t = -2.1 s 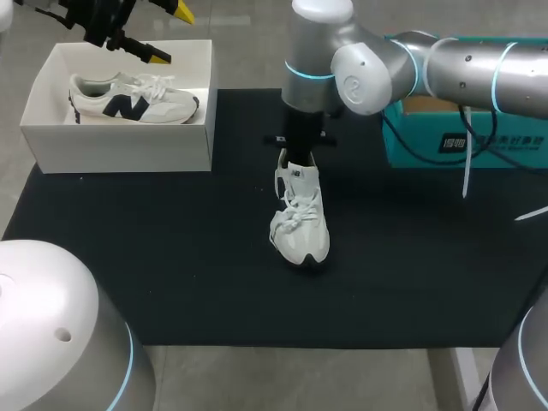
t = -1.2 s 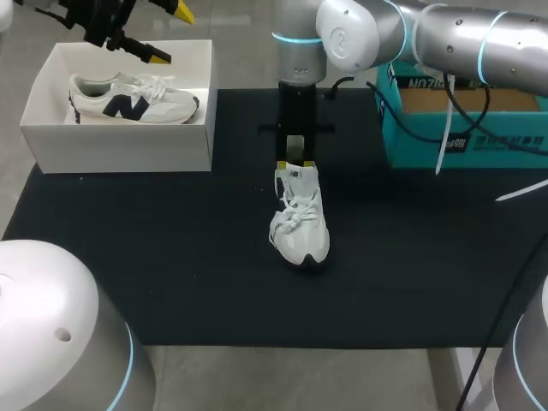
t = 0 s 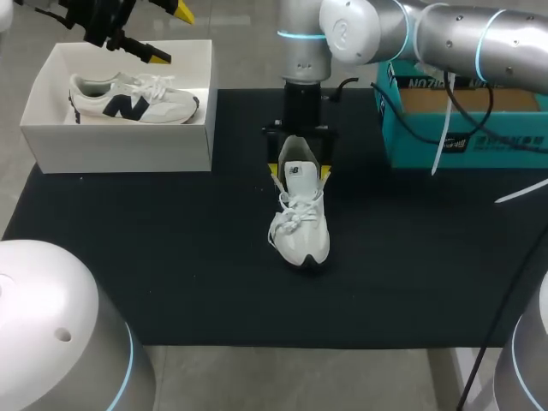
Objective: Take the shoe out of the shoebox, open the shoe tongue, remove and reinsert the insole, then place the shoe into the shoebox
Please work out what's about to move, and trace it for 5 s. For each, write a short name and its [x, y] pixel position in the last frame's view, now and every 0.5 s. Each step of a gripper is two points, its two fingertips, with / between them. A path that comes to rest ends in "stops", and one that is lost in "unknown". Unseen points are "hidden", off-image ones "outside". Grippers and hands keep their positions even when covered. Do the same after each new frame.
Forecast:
right gripper: [277, 180]/[323, 182] [273, 182]/[320, 184] [273, 186]/[321, 188] [279, 192]/[319, 194] [294, 192]/[314, 193] [306, 193]/[310, 193] [304, 185]/[308, 185] [300, 180]/[305, 179] [300, 163]/[305, 161] [299, 151]/[304, 148] [295, 150]/[300, 145]

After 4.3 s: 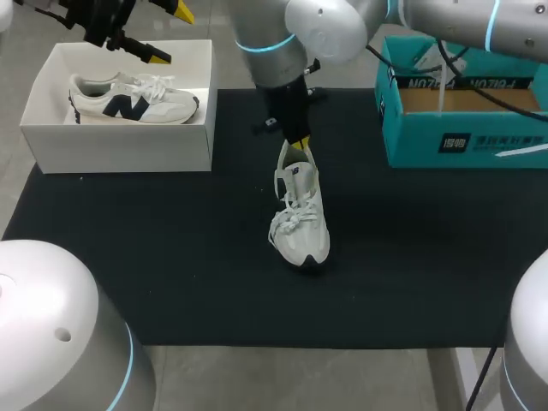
white sneaker with black logo: [300, 205] [300, 205] [300, 205] [300, 205] [300, 205] [300, 205] [300, 203] [304, 186] [320, 136] [339, 85] [371, 69]
right gripper: [301, 151]/[306, 149] [297, 150]/[302, 146] [293, 150]/[298, 143] [295, 151]/[302, 135] [295, 151]/[298, 134] [295, 156]/[297, 144] [296, 159]/[297, 150] [299, 140]/[300, 134] [310, 93]/[311, 86] [325, 41]/[326, 34] outside

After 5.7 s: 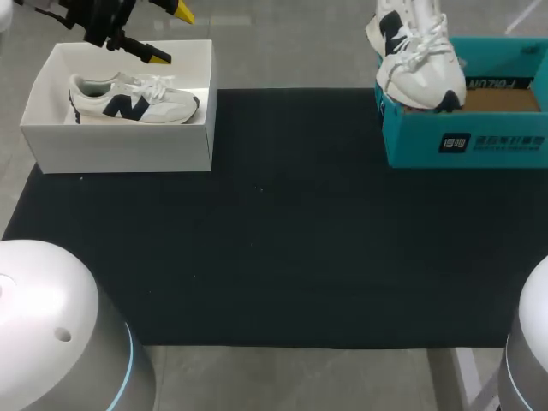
white sneaker with black logo: [417, 46] [464, 53] [470, 55] [505, 68] [537, 77] [540, 70] [524, 55] [508, 43] [499, 44] [493, 69] [482, 100]
right gripper: outside [451, 6]/[449, 0] [451, 7]/[448, 1] [491, 22]/[488, 16] [521, 33]/[519, 27] outside outside outside outside outside [538, 98]/[545, 98]

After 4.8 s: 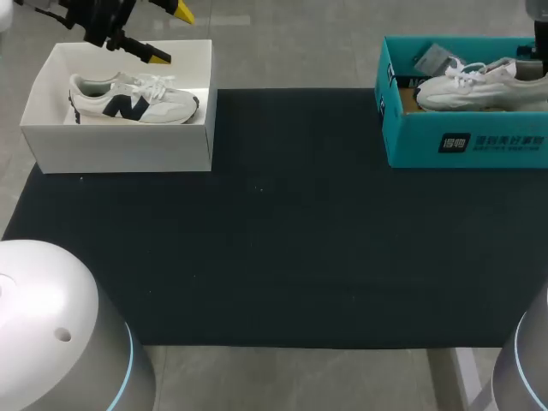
white sneaker with black logo: [487, 90] [481, 112] [480, 121] stops
left gripper: [170, 63]/[193, 24] [170, 63]/[193, 24] [170, 63]/[193, 24] [170, 63]/[193, 24] [170, 63]/[193, 24] [170, 63]/[193, 24] [170, 63]/[193, 24] [170, 63]/[193, 24] [170, 63]/[193, 24] [170, 63]/[193, 24] [149, 60]/[178, 30]
right gripper: [542, 88]/[546, 88] [534, 111]/[541, 111] [527, 120]/[542, 120] [520, 103]/[546, 103] [508, 78]/[546, 79] [495, 68]/[545, 69] [493, 70]/[544, 68] [489, 86]/[537, 78] [484, 103]/[528, 89] [479, 119]/[519, 101] [477, 122]/[516, 102]

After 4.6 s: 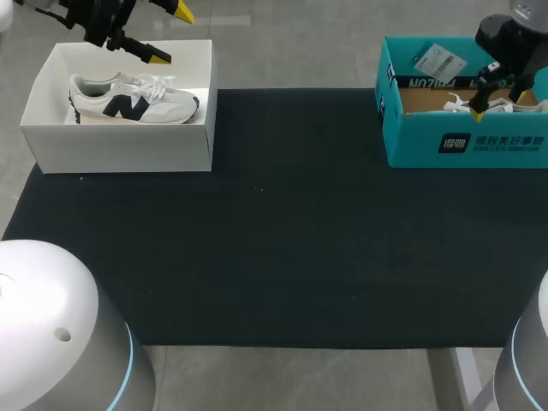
left gripper: [170, 63]/[193, 24] [144, 59]/[174, 32] [119, 50]/[155, 36] [104, 29]/[145, 31] [106, 31]/[146, 35] [91, 36]/[132, 42] [77, 39]/[118, 45] [71, 48]/[111, 52] [64, 62]/[95, 65] [62, 72]/[84, 74] [63, 80]/[83, 82]

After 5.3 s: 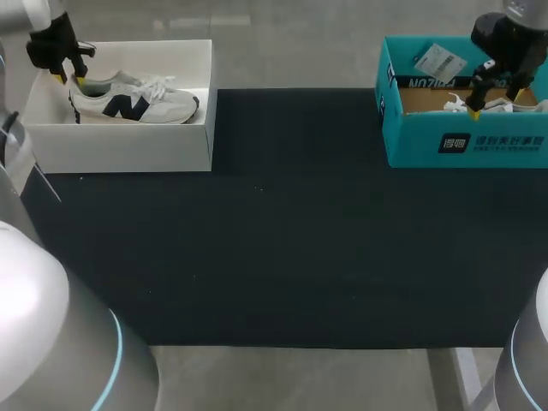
white sneaker with black logo: [132, 102] [132, 102] [132, 102] [130, 99] [126, 74] [120, 37] [111, 11] [109, 7] [116, 6] [137, 8] [158, 10]
left gripper: [64, 85]/[82, 87] [66, 95]/[85, 95] [68, 102]/[86, 100] [70, 101]/[82, 98] [64, 72]/[73, 70] [53, 39]/[62, 36] [43, 18]/[52, 13] [40, 15]/[49, 10] [45, 13]/[55, 7] [62, 13]/[71, 7] [78, 12]/[87, 6]

